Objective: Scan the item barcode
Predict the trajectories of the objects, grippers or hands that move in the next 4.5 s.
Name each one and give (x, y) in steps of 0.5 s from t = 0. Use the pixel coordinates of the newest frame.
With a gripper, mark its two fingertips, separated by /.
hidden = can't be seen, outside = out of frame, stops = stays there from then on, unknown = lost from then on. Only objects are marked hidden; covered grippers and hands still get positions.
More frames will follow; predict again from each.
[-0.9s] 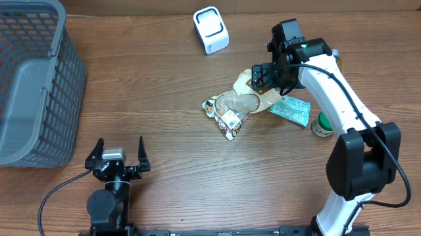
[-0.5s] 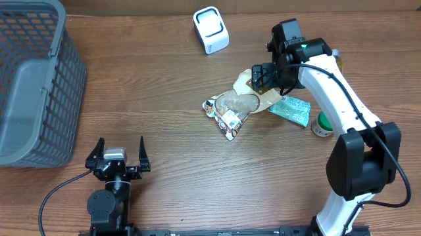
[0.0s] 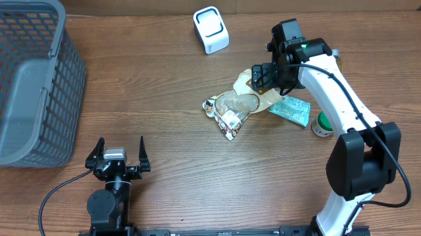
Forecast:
robot's right gripper: (255, 84)/(285, 83) (256, 83)/(287, 83) (287, 58)/(324, 57) (295, 112)/(333, 106) (302, 139)/(338, 134) (309, 128)/(350, 120) (298, 134)/(333, 128) stops

